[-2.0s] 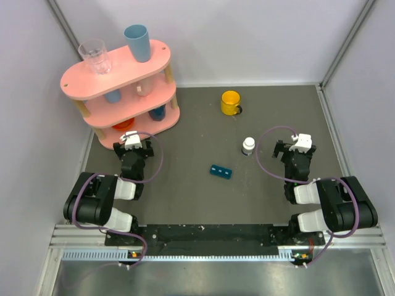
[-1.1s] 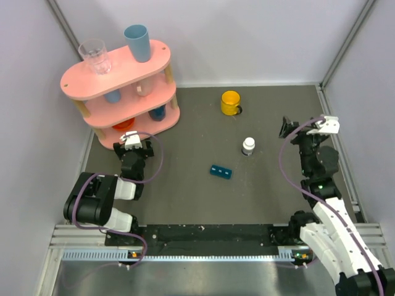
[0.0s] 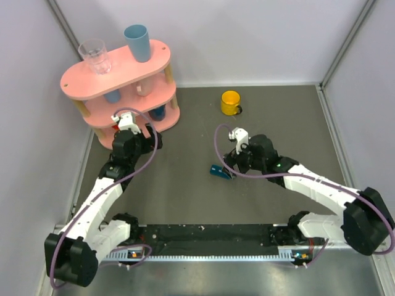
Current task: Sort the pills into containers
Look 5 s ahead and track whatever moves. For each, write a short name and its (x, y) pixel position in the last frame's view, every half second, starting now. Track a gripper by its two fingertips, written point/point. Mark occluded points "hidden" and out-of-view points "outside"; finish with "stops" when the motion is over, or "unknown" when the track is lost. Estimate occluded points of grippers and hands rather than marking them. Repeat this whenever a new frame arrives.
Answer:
teal pill organizer: (221, 172) (221, 172) hidden hidden hidden hidden (209, 187) (204, 186) hidden hidden hidden
robot's left gripper: (141, 139)/(161, 134) (161, 161)/(178, 161) (163, 163)/(179, 163) (164, 164)/(180, 164) (165, 164)/(181, 165) (170, 165)/(184, 166) (185, 168)/(192, 169) (193, 181)/(199, 183) (197, 185)/(201, 186) (199, 185)/(201, 186) (198, 188)/(200, 188)
robot's right gripper: (222, 170)/(235, 158) (222, 176)/(231, 166) (216, 177)/(224, 165) (219, 179)/(225, 169) (221, 177)/(226, 170) (220, 178)/(224, 171) (211, 192)/(215, 183) (204, 192)/(208, 182) (203, 195)/(207, 185) (202, 196)/(206, 187) (198, 198)/(208, 175)

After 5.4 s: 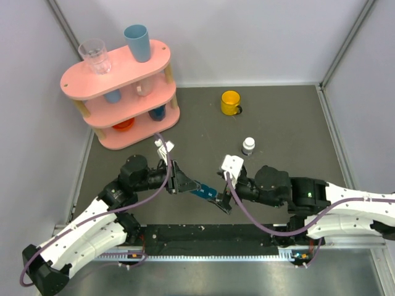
robot's right gripper: (207, 198)/(217, 173) (207, 203)/(214, 183) (208, 199)/(214, 184) (207, 199)/(214, 183) (209, 196)/(213, 185) (209, 197)/(213, 187) (209, 199)/(213, 189) (215, 192)/(221, 180) (219, 185)/(226, 174) (218, 189)/(225, 179) (221, 185)/(234, 169)

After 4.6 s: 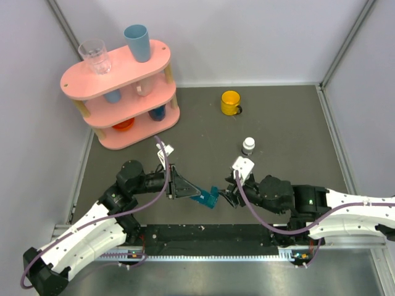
teal pill organizer: (204, 197) (208, 191) (216, 185) (218, 182) stops
robot's left gripper: (200, 191)/(200, 192) (202, 185)/(204, 186) (213, 180)/(215, 181) (215, 176)/(218, 177) (209, 175)/(216, 177) (200, 168)/(213, 173) (190, 159)/(204, 164) (188, 164)/(203, 168) (189, 165)/(203, 169) (189, 165)/(203, 169) (185, 160)/(198, 168)
robot's right gripper: (218, 190)/(225, 179) (227, 172)/(245, 155) (238, 170)/(259, 157) (240, 166)/(263, 156) (242, 163)/(265, 156) (247, 156)/(270, 153) (245, 139)/(266, 139) (239, 142)/(257, 141) (241, 145)/(255, 144) (243, 146)/(253, 145) (244, 141)/(255, 140)

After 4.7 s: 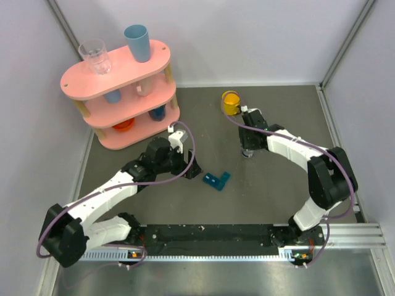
white pill bottle: (248, 148) (246, 156) (243, 167) (238, 178) (236, 182) (234, 183) (234, 184) (233, 184) (232, 183) (229, 176) (225, 172)
robot's left gripper: (188, 166)/(202, 170) (179, 160)/(192, 172) (204, 180)/(217, 199) (206, 174)/(219, 194) (222, 177)/(231, 201) (227, 173)/(236, 197) (233, 175)/(239, 189) (232, 178)/(238, 194) (233, 180)/(238, 193) (229, 179)/(235, 189) (226, 175)/(234, 183)
robot's right gripper: (244, 147)/(254, 146) (243, 146)/(254, 145) (240, 163)/(250, 161) (235, 178)/(244, 175) (234, 179)/(243, 177) (229, 180)/(237, 177) (227, 180)/(236, 177) (228, 180)/(236, 178) (229, 179)/(237, 177) (229, 156)/(240, 155) (223, 156)/(235, 153)

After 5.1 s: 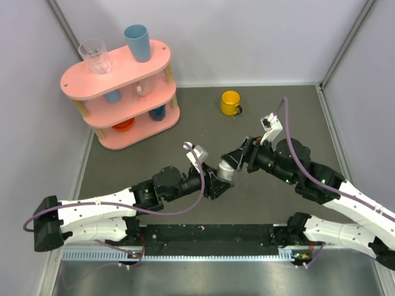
white pill bottle: (225, 172) (225, 172) (225, 172) (225, 171) (225, 171) (225, 174) (226, 178) (227, 188) (227, 192) (220, 180) (215, 171)
robot's left gripper: (226, 175)/(234, 183) (225, 176)/(233, 184) (226, 175)/(234, 183) (226, 175)/(233, 183) (226, 174)/(233, 183) (226, 175)/(233, 183) (231, 181)/(235, 191) (235, 195)/(234, 208) (233, 198)/(232, 211) (219, 179)/(224, 191) (215, 174)/(223, 184)
robot's right gripper: (222, 155)/(234, 153) (222, 155)/(232, 154) (221, 155)/(231, 154) (220, 156)/(230, 155) (219, 158)/(230, 156) (221, 158)/(227, 157) (220, 166)/(225, 161) (224, 184)/(223, 176) (229, 191)/(228, 167) (229, 146)/(243, 140) (219, 151)/(235, 148)

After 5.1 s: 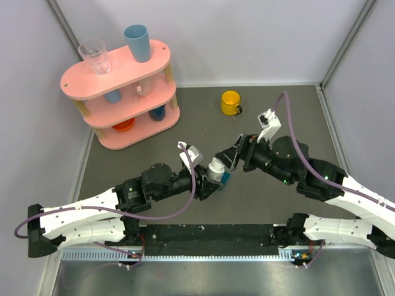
white pill bottle: (215, 171) (215, 171) (216, 171) (215, 171) (215, 171) (214, 171) (217, 180) (221, 205) (214, 182) (211, 167) (211, 166)
robot's left gripper: (215, 174)/(222, 184) (215, 173)/(223, 183) (216, 174)/(224, 184) (215, 173)/(224, 183) (215, 173)/(223, 183) (215, 173)/(223, 182) (222, 184)/(226, 196) (230, 209)/(225, 223) (223, 191)/(224, 204) (210, 170)/(219, 179) (210, 170)/(219, 179)
robot's right gripper: (216, 154)/(232, 151) (212, 158)/(225, 155) (212, 157)/(224, 155) (212, 157)/(223, 155) (211, 158)/(222, 157) (213, 158)/(219, 157) (213, 170)/(218, 165) (217, 201)/(216, 191) (228, 178)/(233, 160) (212, 160)/(227, 150) (211, 158)/(227, 150)

